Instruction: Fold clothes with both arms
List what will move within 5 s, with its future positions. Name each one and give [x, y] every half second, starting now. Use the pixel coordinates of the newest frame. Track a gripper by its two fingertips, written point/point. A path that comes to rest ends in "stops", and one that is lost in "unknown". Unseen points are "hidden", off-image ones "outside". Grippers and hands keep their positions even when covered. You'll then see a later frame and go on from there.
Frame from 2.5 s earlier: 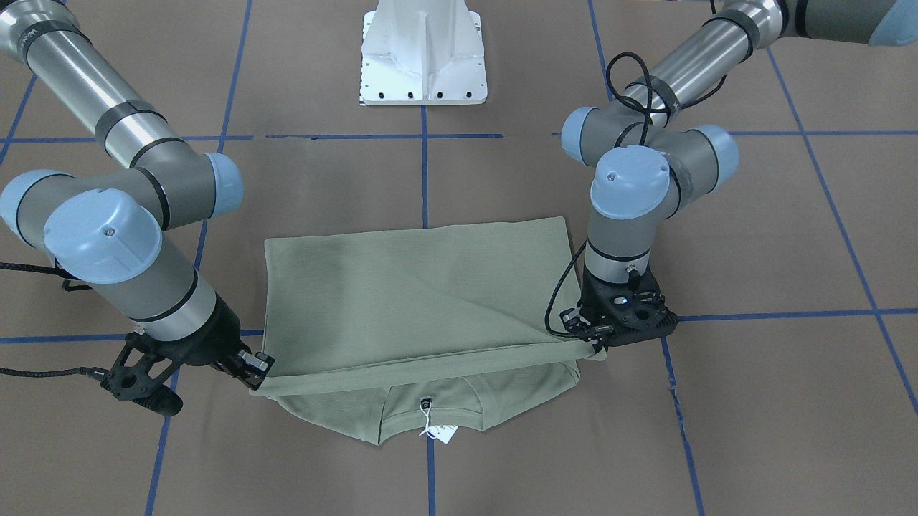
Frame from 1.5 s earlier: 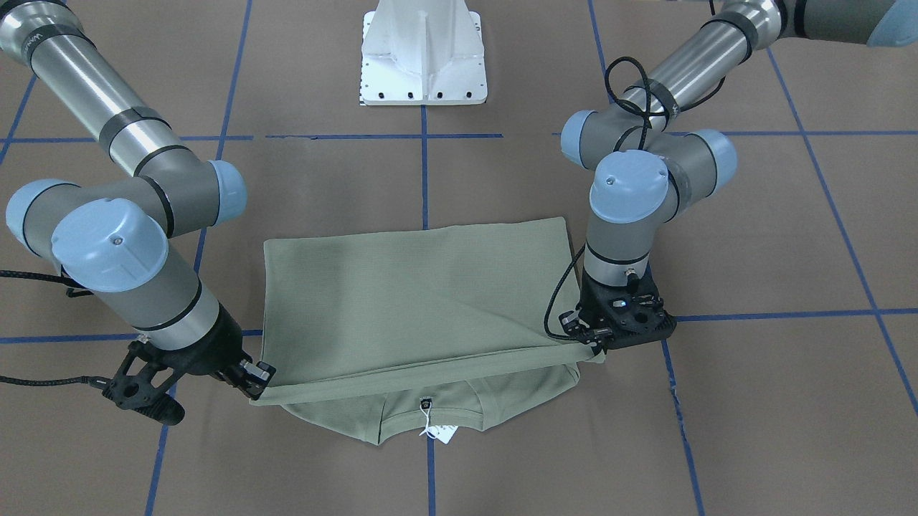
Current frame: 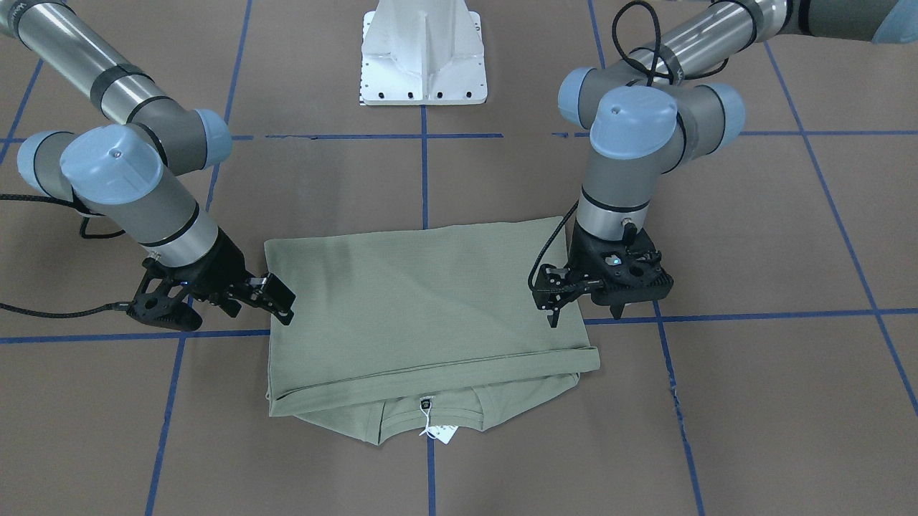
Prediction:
olive green shirt with tag: [425, 322] [425, 322] [425, 322] [425, 322] [425, 322] [402, 293] [365, 246] [333, 204] [328, 190] stops
robot's left gripper: [612, 317]/[555, 324] [615, 278]/[556, 281] [615, 273]/[556, 276] [614, 272]/[555, 275] [613, 272]/[555, 275] [613, 272]/[554, 275] [614, 271]/[556, 274] [609, 270]/[552, 273] [598, 262]/[541, 264] [524, 202]/[476, 204] [493, 164]/[452, 174]
robot's right gripper: [289, 322]/[240, 316] [285, 269]/[239, 265] [294, 251]/[250, 248] [288, 250]/[267, 249] [281, 247]/[281, 247] [276, 217]/[275, 217] [269, 148]/[268, 148] [270, 58]/[270, 58] [288, 33]/[263, 36] [274, 79]/[233, 83] [263, 110]/[223, 116]

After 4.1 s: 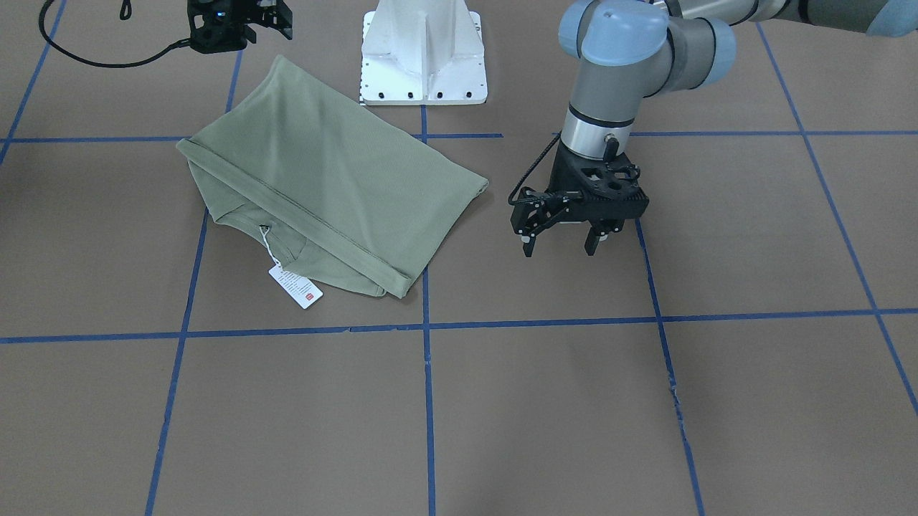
olive green shirt with tag: [327, 186] [327, 186] [327, 186] [327, 186] [327, 186] [329, 189] [357, 220] [384, 252] [399, 284] [411, 310] [413, 311]
robot's left gripper: [587, 254]/[531, 255] [512, 188]/[465, 192] [493, 165]/[453, 176] [494, 172]/[457, 185] [481, 178]/[464, 184] [474, 186]/[472, 187] [484, 235]/[481, 235] [523, 312]/[521, 312] [530, 386]/[527, 386] [505, 429]/[502, 429] [525, 435]/[494, 438]
robot's right gripper: [290, 38]/[260, 42] [265, 90]/[224, 94] [265, 113]/[225, 119] [269, 119]/[228, 124] [268, 122]/[228, 127] [263, 127]/[223, 131] [261, 133]/[220, 137] [259, 142]/[220, 144] [261, 146]/[221, 148] [262, 152]/[222, 153] [265, 156]/[225, 157]

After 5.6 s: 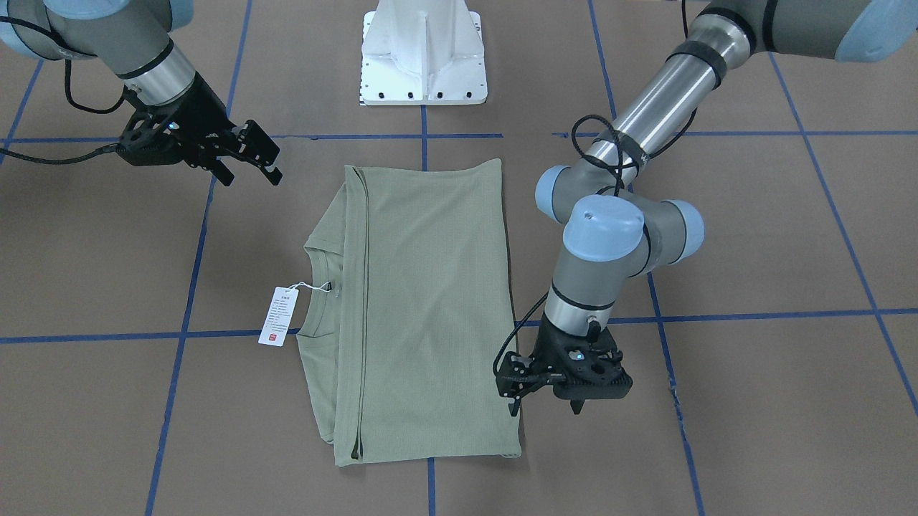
robot's left gripper: [570, 410]/[513, 411] [596, 311]/[537, 308] [597, 232]/[538, 225] [590, 219]/[533, 212] [582, 215]/[527, 209] [581, 215]/[526, 209] [581, 215]/[526, 210] [575, 213]/[521, 208] [571, 211]/[517, 206] stops
robot's right gripper: [280, 183]/[235, 184] [328, 208]/[275, 211] [377, 215]/[328, 223] [383, 197]/[336, 205] [374, 192]/[328, 199] [374, 189]/[328, 195] [367, 188]/[321, 193] [355, 184]/[308, 189] [347, 185]/[300, 189] [328, 190]/[280, 193] [336, 193]/[285, 198]

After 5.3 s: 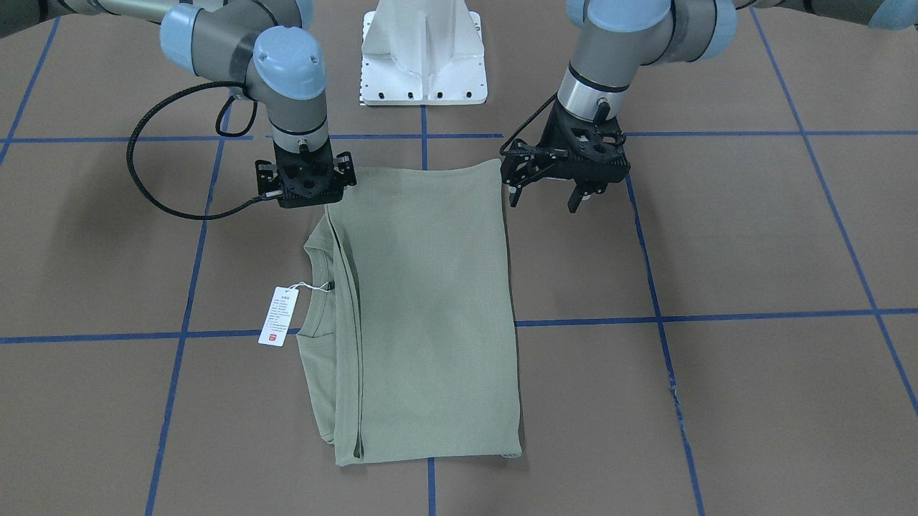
robot's right gripper: [344, 212]/[293, 220] [357, 258]/[306, 267] [353, 267]/[302, 277] [351, 269]/[300, 278] [343, 271]/[292, 280] [309, 283]/[256, 293] [301, 291]/[246, 301] [346, 322]/[290, 334] [357, 358]/[301, 372] [358, 365]/[302, 378] [356, 370]/[301, 383]

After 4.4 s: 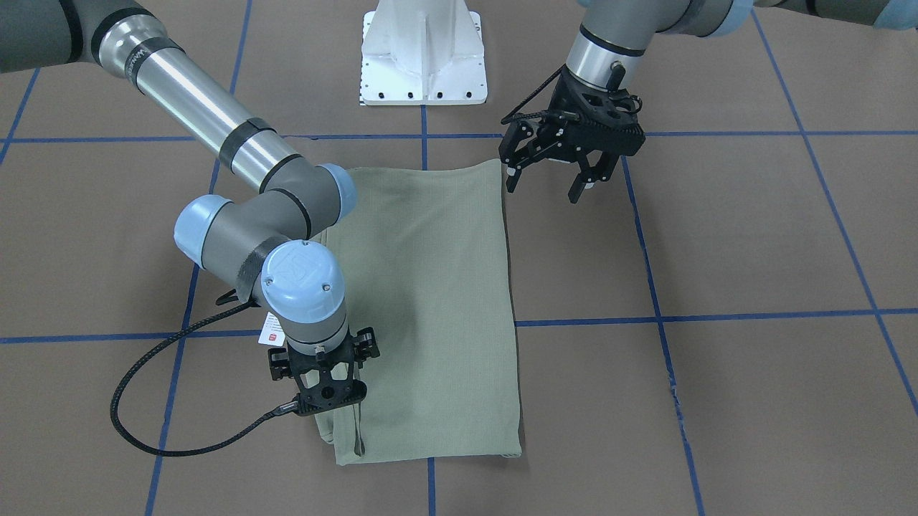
robot's left gripper: [570, 201]/[513, 190] [570, 201]/[513, 190] [570, 201]/[513, 191] [570, 202]/[513, 192] [569, 198]/[514, 189] [565, 181]/[521, 174] [522, 153]/[482, 155] [507, 164]/[467, 170] [510, 171]/[471, 179] [504, 175]/[476, 181] [490, 177]/[486, 178]
robot's right gripper: [359, 364]/[303, 378] [357, 369]/[302, 383] [335, 381]/[279, 396] [312, 390]/[254, 405] [325, 362]/[267, 379] [311, 293]/[254, 306] [300, 215]/[247, 223] [302, 202]/[250, 209] stops

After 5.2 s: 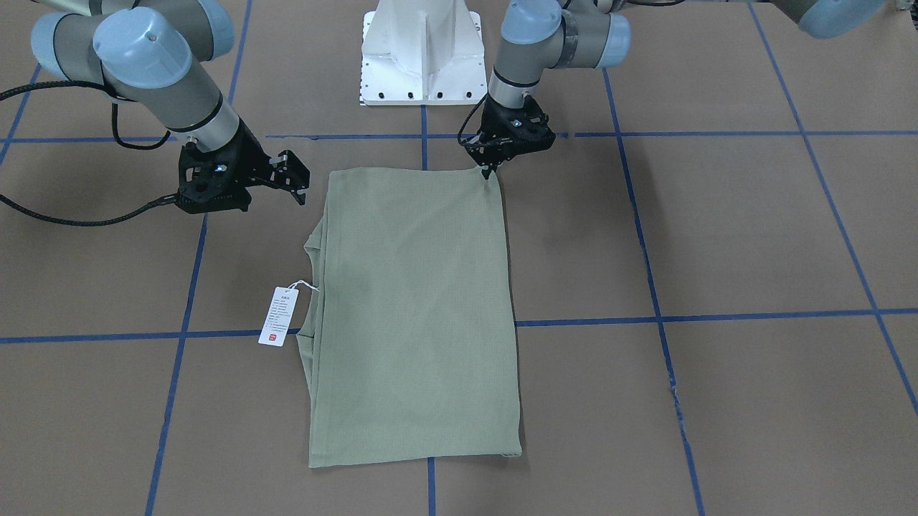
olive green shirt with tag: [413, 315] [413, 315] [413, 314] [413, 312] [414, 310] [414, 307] [415, 305] [415, 305] [417, 295] [422, 262] [427, 234]
robot's left gripper: [489, 176]/[485, 177] [482, 170]/[479, 171] [479, 164]/[477, 165] [476, 152]/[474, 152] [474, 150]/[472, 150] [474, 150]/[472, 150] [474, 150]/[472, 150] [474, 150]/[472, 150] [473, 148]/[471, 148] [473, 120]/[471, 120] [475, 85]/[473, 85]
robot's right gripper: [303, 201]/[251, 208] [323, 187]/[273, 190] [358, 168]/[314, 161] [368, 165]/[328, 153] [363, 177]/[324, 163] [364, 177]/[325, 163] [366, 176]/[330, 163] [359, 172]/[352, 170] [361, 170]/[359, 170] [360, 144]/[358, 144] [368, 105]/[366, 104]

